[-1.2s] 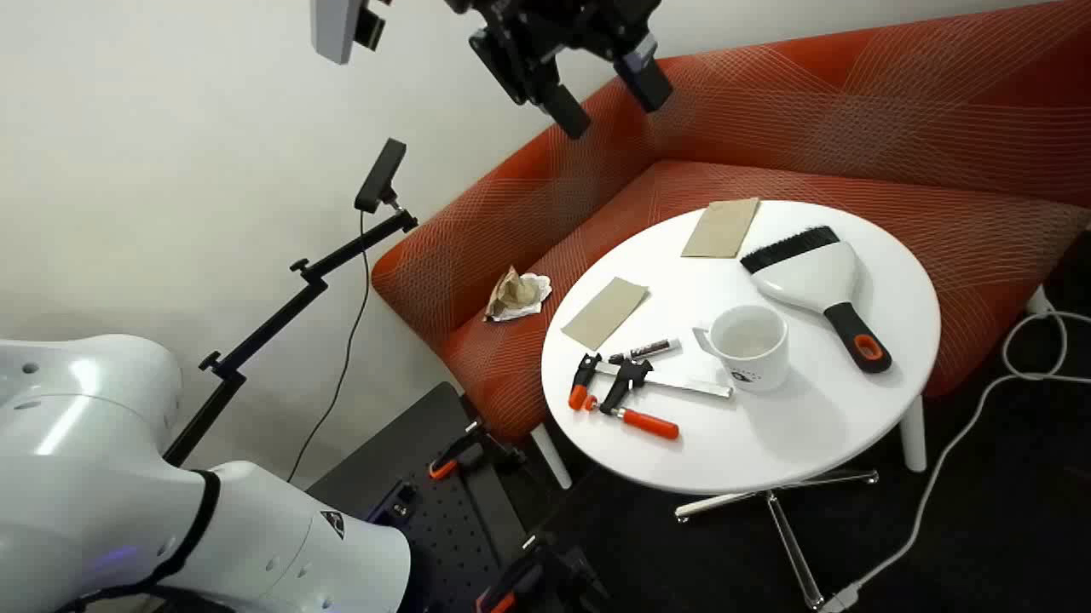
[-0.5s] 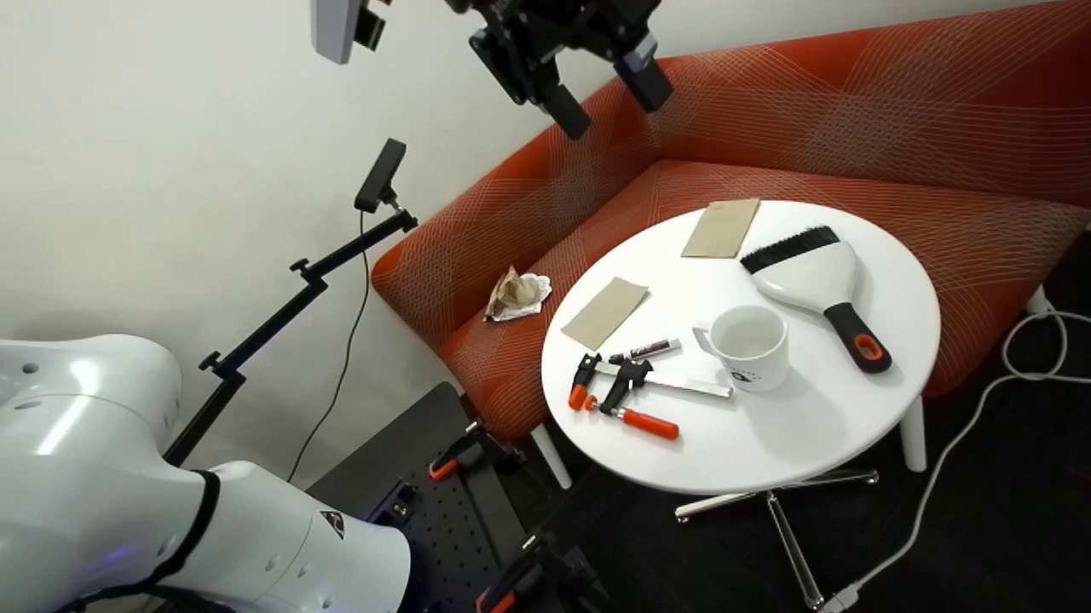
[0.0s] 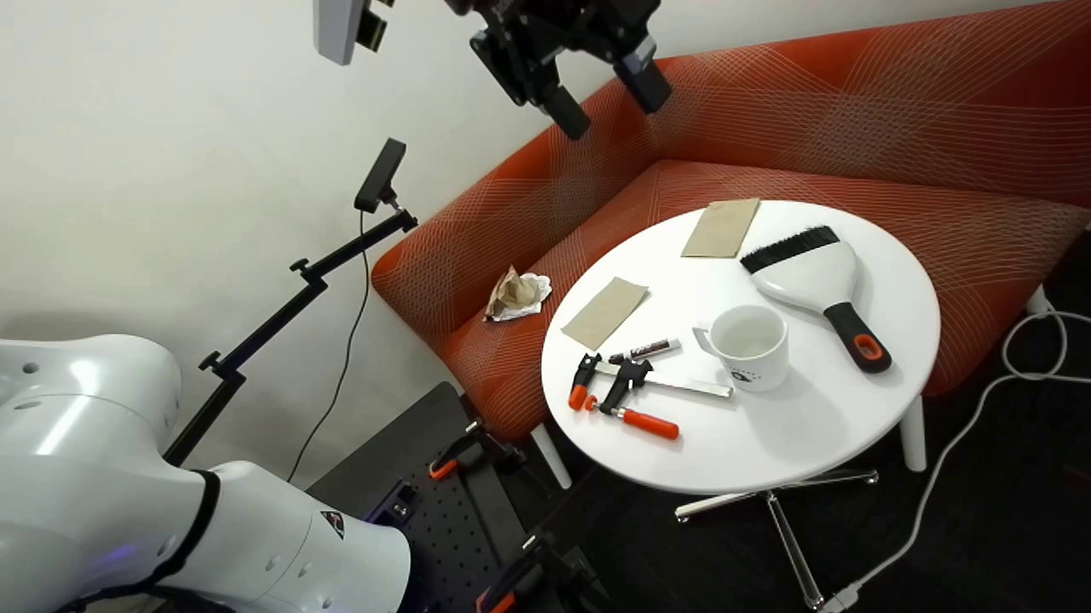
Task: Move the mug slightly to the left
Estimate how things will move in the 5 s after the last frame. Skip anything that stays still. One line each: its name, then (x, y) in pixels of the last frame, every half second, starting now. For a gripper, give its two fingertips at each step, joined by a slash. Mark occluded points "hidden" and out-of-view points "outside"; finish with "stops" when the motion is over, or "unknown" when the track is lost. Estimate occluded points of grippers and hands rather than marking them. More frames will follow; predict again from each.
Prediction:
gripper: (661, 101)/(587, 130) (632, 155)/(583, 160) (626, 207)/(593, 188) (639, 214)/(605, 192) (646, 233)/(615, 206) (686, 267)/(657, 232) (713, 297)/(687, 259) (733, 319)/(708, 279) (748, 333)/(724, 293) (753, 335)/(735, 305) (746, 329)/(742, 322)

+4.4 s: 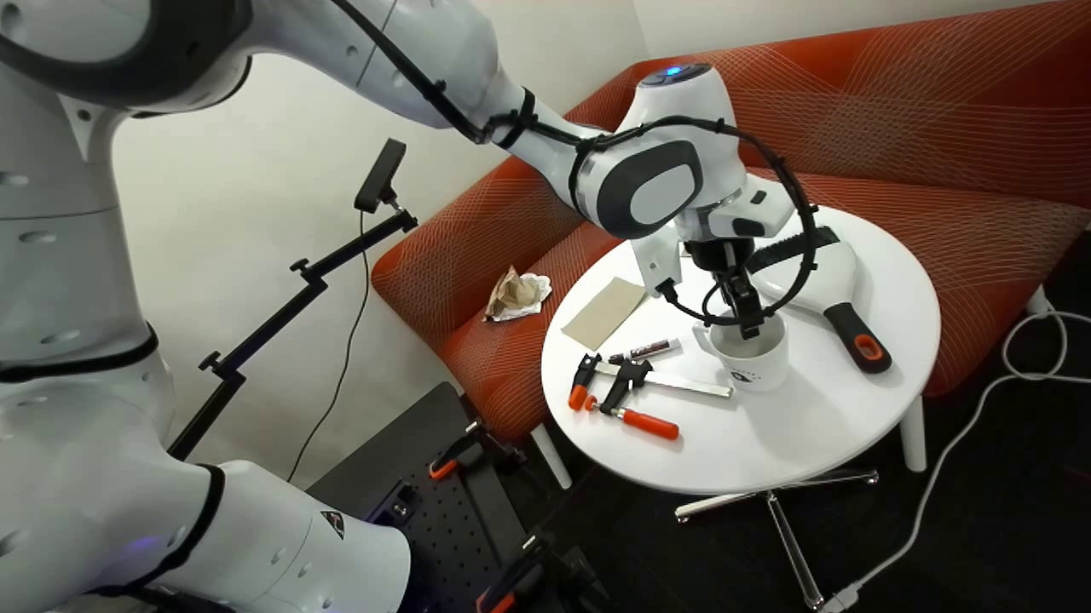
white mug: (747, 347) (741, 340) (735, 332) (728, 324) (703, 298) (678, 272) (661, 255) (665, 258) (669, 261) stops
gripper: (753, 335)/(733, 301) (747, 330)/(741, 319) (743, 329)/(740, 324) (725, 309)/(722, 305) (698, 272)/(694, 269) (665, 253)/(661, 252) (650, 249)/(646, 248) (655, 255)/(650, 255) (657, 259)/(652, 259) (661, 264)/(655, 264) (672, 247)/(643, 249)

